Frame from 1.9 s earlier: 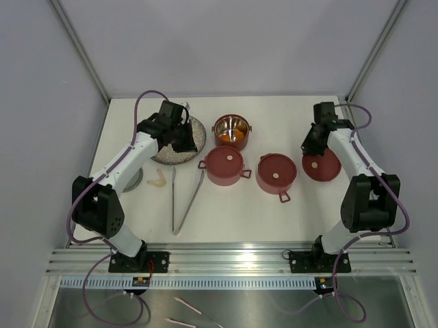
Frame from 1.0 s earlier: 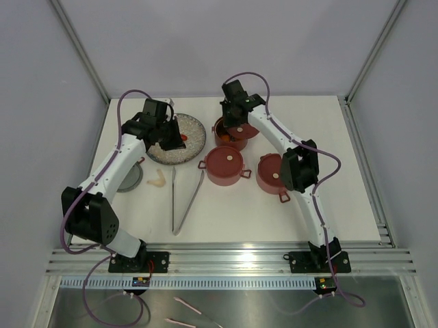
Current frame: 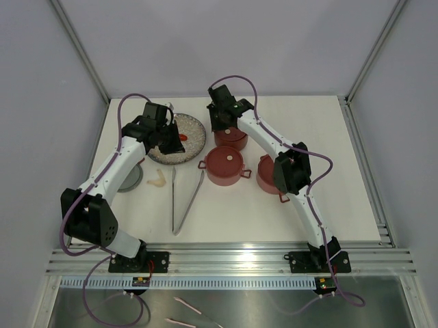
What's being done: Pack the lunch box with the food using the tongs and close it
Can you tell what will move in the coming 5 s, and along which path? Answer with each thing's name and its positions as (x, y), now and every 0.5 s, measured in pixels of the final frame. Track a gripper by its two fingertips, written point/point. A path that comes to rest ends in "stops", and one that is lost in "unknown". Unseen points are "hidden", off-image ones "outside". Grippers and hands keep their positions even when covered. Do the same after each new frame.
robot's left gripper: (184, 150)/(184, 150) (184, 152)/(184, 152) (183, 154)/(183, 154) (183, 154)/(183, 154) (183, 154)/(183, 154) (182, 155)/(182, 155) (182, 155)/(182, 155) (186, 145)/(186, 145) (200, 116)/(200, 116) (208, 113)/(208, 113) (208, 116)/(208, 116)
robot's right gripper: (213, 130)/(215, 129) (211, 125)/(218, 124) (220, 118)/(220, 118) (223, 124)/(223, 124) (221, 118)/(221, 118) (224, 122)/(224, 122) (228, 125)/(228, 125) (238, 110)/(239, 110) (237, 130)/(238, 130) (237, 120)/(238, 120) (235, 113)/(244, 113)

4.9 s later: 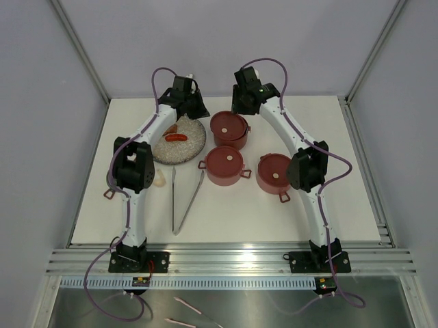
robot's left gripper: (209, 114)/(209, 114) (211, 119)/(211, 119) (214, 120)/(214, 120) (215, 120)/(215, 120) (217, 123)/(217, 123) (218, 123)/(218, 123) (218, 123)/(218, 123) (218, 123)/(218, 123) (218, 124)/(218, 124) (217, 129)/(217, 129) (215, 130)/(215, 130)
robot's right gripper: (235, 112)/(243, 113) (239, 116)/(245, 117) (233, 119)/(233, 119) (222, 128)/(222, 128) (221, 127)/(221, 127) (228, 121)/(233, 121) (246, 121)/(254, 121) (247, 124)/(252, 124) (249, 124)/(249, 124) stops

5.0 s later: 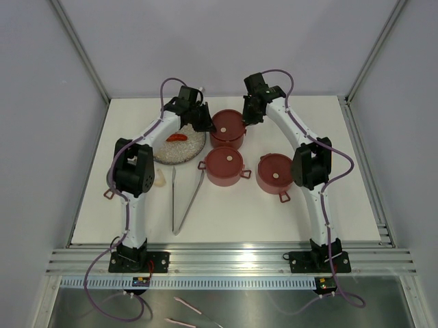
round red lid: (228, 125) (227, 126) (227, 126) (227, 127) (227, 127) (227, 127) (227, 127) (231, 129) (240, 133) stops
tall red container with steel interior: (227, 131) (227, 131) (227, 132) (227, 132) (227, 133) (227, 133) (227, 133) (231, 134) (239, 139) stops
robot's left gripper: (215, 129)/(215, 129) (215, 128)/(215, 128) (216, 127)/(216, 127) (216, 128)/(216, 128) (216, 129)/(216, 129) (217, 129)/(217, 129) (217, 129)/(217, 129) (224, 135)/(224, 135) (234, 141)/(234, 141) (233, 143)/(233, 143) (230, 131)/(230, 131)
robot's right gripper: (246, 125)/(246, 125) (245, 128)/(245, 128) (244, 129)/(244, 129) (242, 127)/(245, 128) (240, 118)/(240, 118) (235, 130)/(235, 130) (238, 130)/(238, 130) (246, 133)/(246, 133) (256, 136)/(256, 136) (280, 132)/(291, 135) (283, 183)/(297, 193)

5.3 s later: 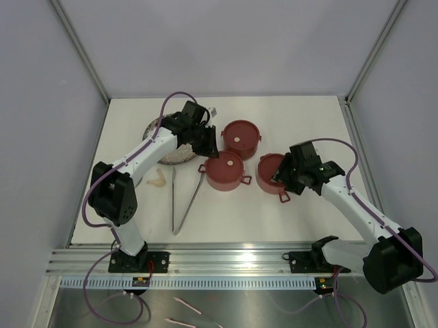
lidded red container with two side latches: (224, 171) (224, 171) (223, 171) (220, 170) (220, 169) (220, 169) (219, 167) (221, 167) (224, 167) (225, 167) (228, 158)
robot's left gripper: (216, 156)/(218, 156) (193, 163)/(206, 161) (198, 164)/(210, 161) (199, 167)/(210, 164) (201, 168)/(210, 166) (201, 168)/(209, 166) (200, 167)/(209, 165) (198, 168)/(210, 166) (204, 168)/(213, 166) (207, 166)/(211, 165) (207, 163)/(211, 162)
robot's right gripper: (272, 179)/(284, 187) (245, 168)/(256, 173) (238, 169)/(248, 174) (234, 167)/(241, 172) (232, 167)/(241, 172) (233, 168)/(241, 173) (234, 168)/(236, 170) (242, 165)/(245, 167) (240, 166)/(243, 168) (241, 167)/(244, 168) (245, 164)/(248, 165)

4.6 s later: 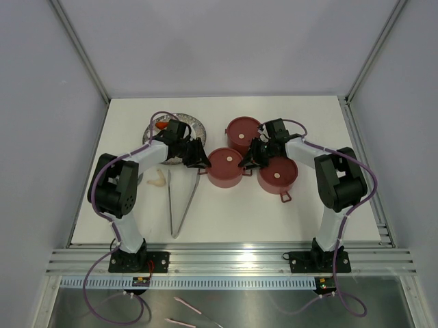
tall red container with steel interior: (244, 136) (244, 136) (245, 136) (246, 135) (247, 135) (248, 134) (247, 133) (247, 133) (247, 133) (251, 133) (253, 133)
lidded red container with two side latches: (225, 167) (229, 155) (235, 144) (241, 133) (246, 124) (249, 124) stops
robot's left gripper: (207, 166)/(211, 165) (207, 152)/(211, 152) (214, 119)/(217, 118) (223, 121)/(226, 120) (226, 119)/(229, 118) (230, 116)/(232, 116) (243, 111)/(243, 111) (243, 112)/(243, 112) (243, 112)/(243, 112) (242, 117)/(242, 117) (242, 117)/(242, 117)
robot's right gripper: (241, 167)/(244, 168) (246, 154)/(249, 156) (253, 124)/(256, 125) (259, 125)/(263, 127) (262, 125)/(265, 127) (266, 124)/(268, 126) (264, 121)/(266, 123) (266, 120)/(269, 122) (266, 121)/(269, 123) (271, 119)/(283, 125) (270, 114)/(271, 115)

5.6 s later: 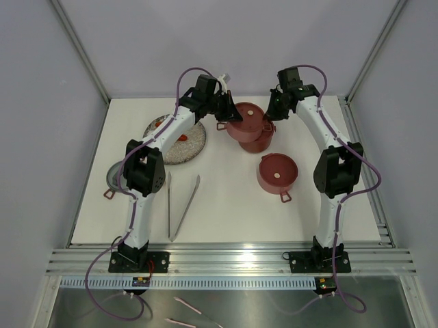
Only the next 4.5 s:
lidded red container with two side latches: (246, 122) (255, 121) (256, 124) (257, 123) (257, 122) (258, 121) stops
robot's left gripper: (242, 119)/(242, 119) (242, 118)/(242, 118) (242, 118)/(242, 118) (243, 118)/(243, 118) (243, 118)/(243, 118) (244, 117)/(244, 117) (238, 120)/(248, 117) (239, 117)/(247, 115) (248, 106)/(248, 106) (253, 116)/(253, 116)
robot's right gripper: (267, 119)/(267, 119) (276, 118)/(276, 118) (277, 119)/(278, 119) (278, 117)/(279, 117) (278, 116)/(279, 116) (280, 116)/(280, 116) (281, 116)/(281, 116) (274, 118)/(288, 122) (280, 100)/(280, 100) (270, 117)/(270, 117)

